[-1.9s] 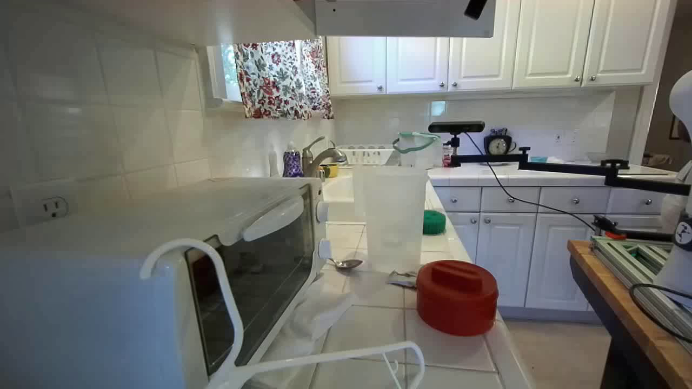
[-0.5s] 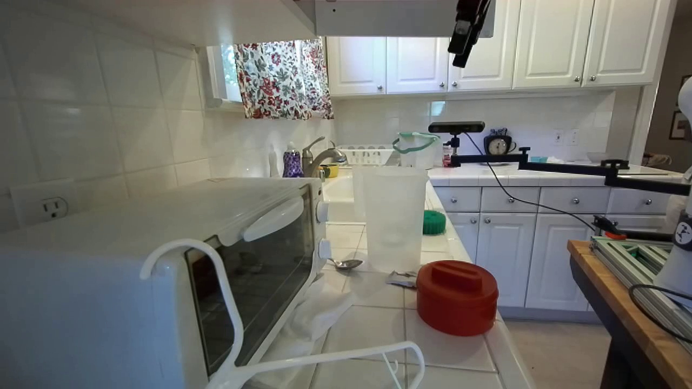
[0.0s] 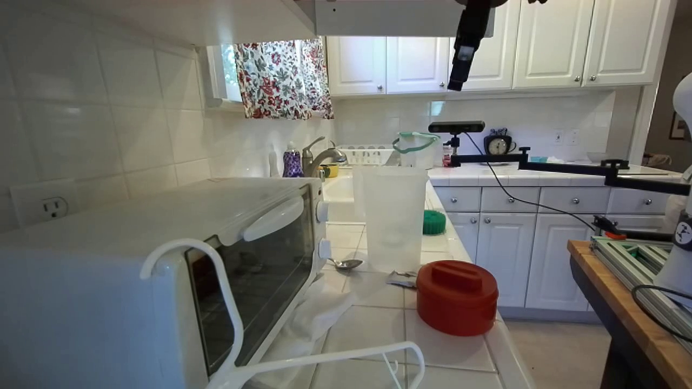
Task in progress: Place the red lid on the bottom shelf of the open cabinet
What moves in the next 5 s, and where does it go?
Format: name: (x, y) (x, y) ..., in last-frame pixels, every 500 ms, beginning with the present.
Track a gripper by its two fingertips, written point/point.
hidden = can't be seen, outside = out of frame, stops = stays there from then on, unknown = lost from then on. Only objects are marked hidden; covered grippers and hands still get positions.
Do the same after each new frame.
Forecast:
gripper: (453, 89)/(457, 82) (445, 111)/(455, 109) (446, 132)/(459, 132) (450, 154)/(459, 158) (451, 162)/(457, 167) (453, 206)/(454, 220) (456, 226)/(460, 245) (463, 243)/(468, 265) (459, 252)/(463, 276) (455, 259)/(458, 283) (455, 269)/(457, 287)

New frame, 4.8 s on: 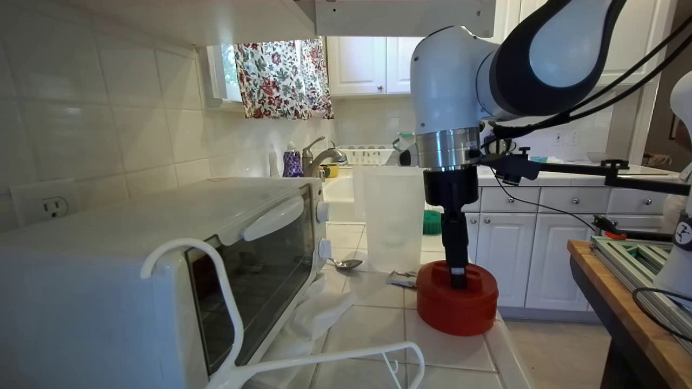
red lid: (456, 297) (457, 299) (460, 297) (464, 267) (460, 218) (447, 168) (424, 119) (397, 63) (373, 8) (351, 0) hidden
gripper: (455, 263)/(458, 286) (453, 274)/(454, 284) (455, 273)/(455, 282) (460, 242)/(460, 249) (458, 203)/(458, 209) (450, 146)/(450, 148) (430, 103)/(427, 103) (407, 44)/(403, 39) outside outside outside

